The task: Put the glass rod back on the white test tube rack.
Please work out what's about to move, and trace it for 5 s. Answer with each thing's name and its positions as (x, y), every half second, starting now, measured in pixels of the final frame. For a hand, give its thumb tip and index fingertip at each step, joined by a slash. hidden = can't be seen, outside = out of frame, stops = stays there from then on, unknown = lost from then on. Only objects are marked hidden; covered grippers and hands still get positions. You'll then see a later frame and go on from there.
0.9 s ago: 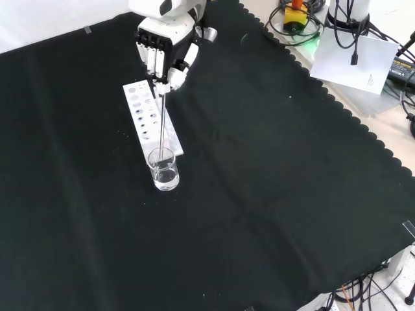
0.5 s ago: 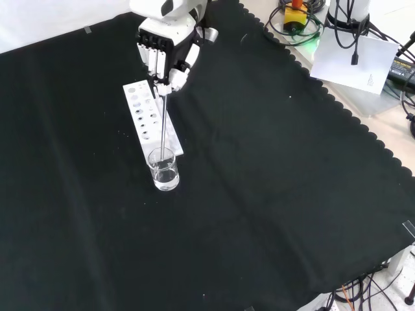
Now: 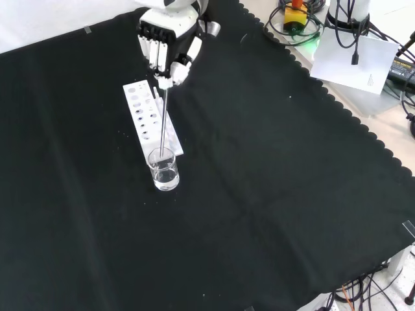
glass rod: (164, 116) (162, 106) (147, 82) (137, 64) (137, 61) (137, 68) (137, 71) (138, 75) (139, 80) (139, 88) (138, 92)
white five-fingered robot hand: (173, 80)/(165, 85) (172, 67)/(164, 72) (155, 46)/(146, 50) (145, 31)/(136, 33) (145, 29)/(135, 31) (143, 36)/(134, 39) (142, 39)/(133, 42) (142, 44)/(133, 47) (142, 48)/(133, 52) (142, 58)/(133, 61) (140, 64)/(131, 67)

